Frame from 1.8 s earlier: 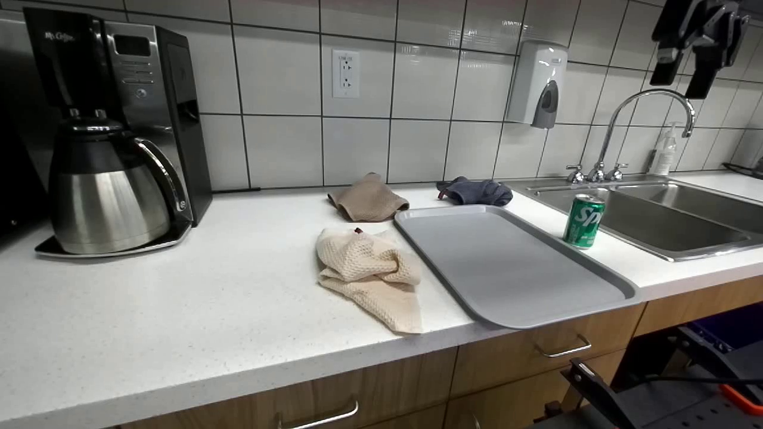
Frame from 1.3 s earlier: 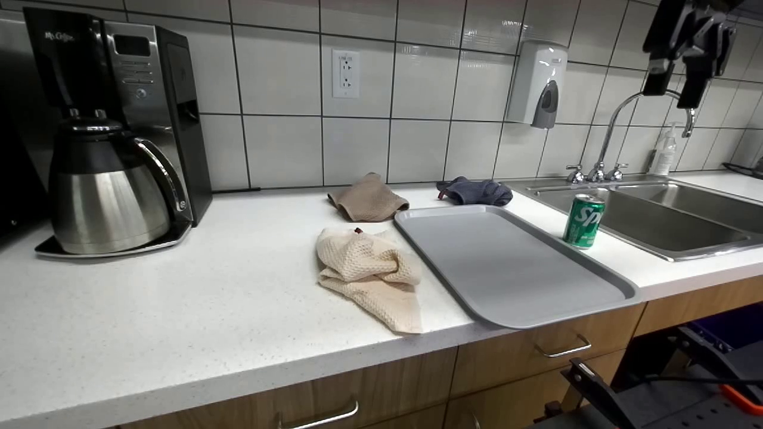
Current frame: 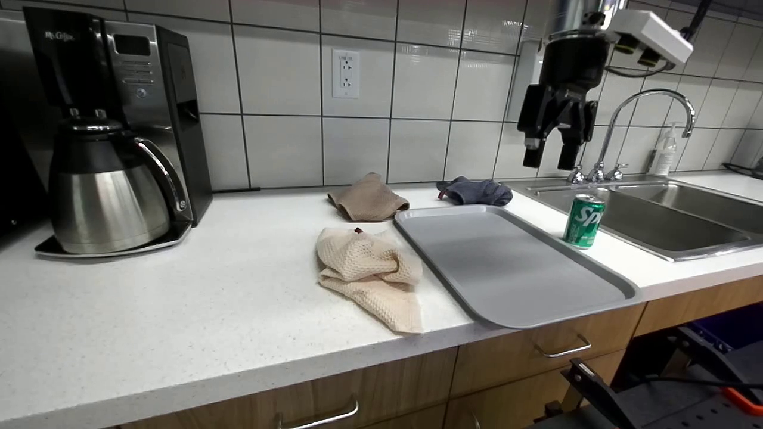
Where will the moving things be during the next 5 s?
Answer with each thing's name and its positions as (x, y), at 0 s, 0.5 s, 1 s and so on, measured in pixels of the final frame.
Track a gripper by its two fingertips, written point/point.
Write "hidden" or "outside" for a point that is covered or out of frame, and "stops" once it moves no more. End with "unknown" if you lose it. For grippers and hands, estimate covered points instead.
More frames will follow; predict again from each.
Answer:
gripper: (564, 169)/(535, 167) (521, 181)/(491, 183) (483, 194)/(450, 199) (441, 214)/(406, 220) (398, 224)/(360, 233) (393, 236)/(356, 248) (386, 248)/(349, 262) (384, 254)/(348, 269) (380, 252)/(345, 268) (379, 254)/(347, 271) (369, 263)/(355, 271)

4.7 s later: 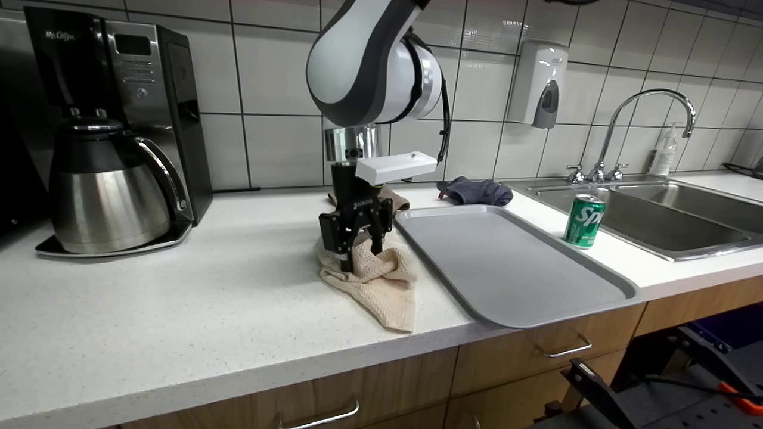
cream waffle towel: (370, 273) (376, 268) (380, 256) (394, 229) (415, 202) (457, 192) (495, 200) (519, 218) (523, 232) (520, 243) (515, 250)
gripper: (375, 257)/(349, 272) (365, 264)/(358, 268) (366, 243)/(362, 245) (376, 213)/(372, 215) (404, 179)/(401, 180) (446, 167)/(442, 169) (485, 175)/(482, 176) (507, 194)/(503, 195) (509, 209)/(505, 211) (506, 225)/(502, 227) (502, 231)/(498, 232)

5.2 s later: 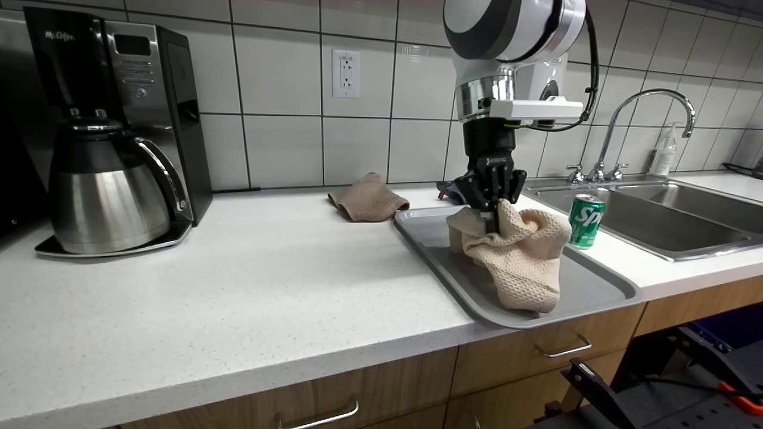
cream waffle towel: (513, 251) (495, 265) stops
gripper: (499, 233)/(494, 234) (502, 224)/(477, 230) (500, 210)/(464, 218) (489, 197)/(453, 203) (467, 188)/(432, 193) (447, 188)/(413, 191) (440, 187)/(406, 191) (439, 187)/(406, 191) (439, 187)/(406, 191) (440, 192)/(408, 196) (431, 193)/(400, 197)

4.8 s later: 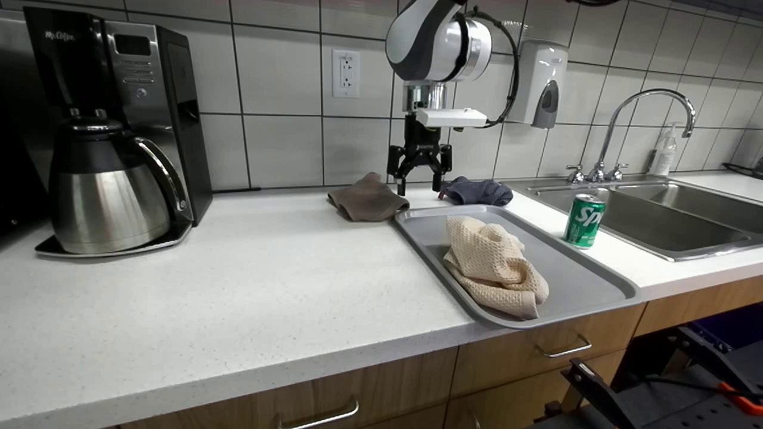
brown cloth: (368, 200) (368, 200) (368, 200) (367, 202) (367, 204) (367, 204) (364, 205) (364, 203) (367, 196) (376, 189) (383, 186)
gripper: (435, 191)/(404, 196) (425, 194)/(395, 199) (411, 190)/(383, 195) (401, 197)/(374, 202) (394, 202)/(369, 207) (392, 205)/(368, 210) (380, 207)/(370, 210) (375, 205)/(373, 205) (378, 190)/(376, 190) (385, 181)/(383, 182) (389, 174)/(387, 174)

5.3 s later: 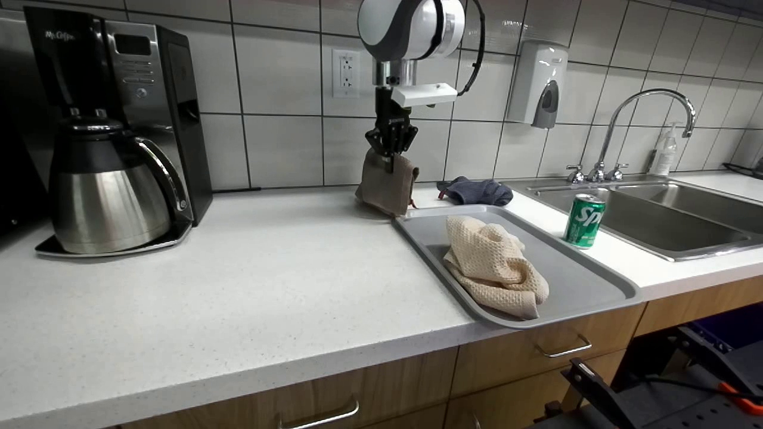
brown cloth: (387, 184) (407, 183) (427, 186) (439, 190) (442, 198) (444, 206) (447, 208) (450, 202) (457, 194) (465, 195) (468, 205)
gripper: (392, 171)/(390, 171) (413, 171)/(411, 172) (438, 171)/(435, 172) (448, 176)/(445, 177) (448, 185)/(446, 186) (454, 194)/(451, 195) (457, 198)/(454, 199) (460, 188)/(457, 189) (465, 176)/(462, 176) (476, 182)/(472, 183) (477, 198)/(474, 198)

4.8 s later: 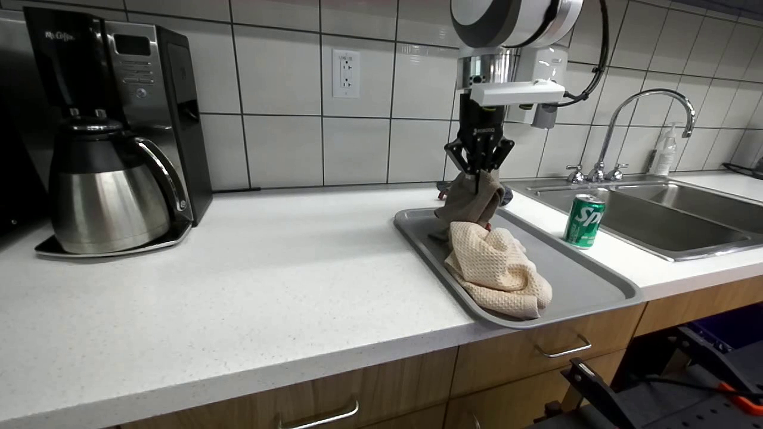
gripper: (479, 192)/(476, 193) (473, 203)/(470, 204) (468, 209)/(464, 209) (472, 205)/(453, 208) (478, 190)/(442, 195) (487, 182)/(451, 186) stops

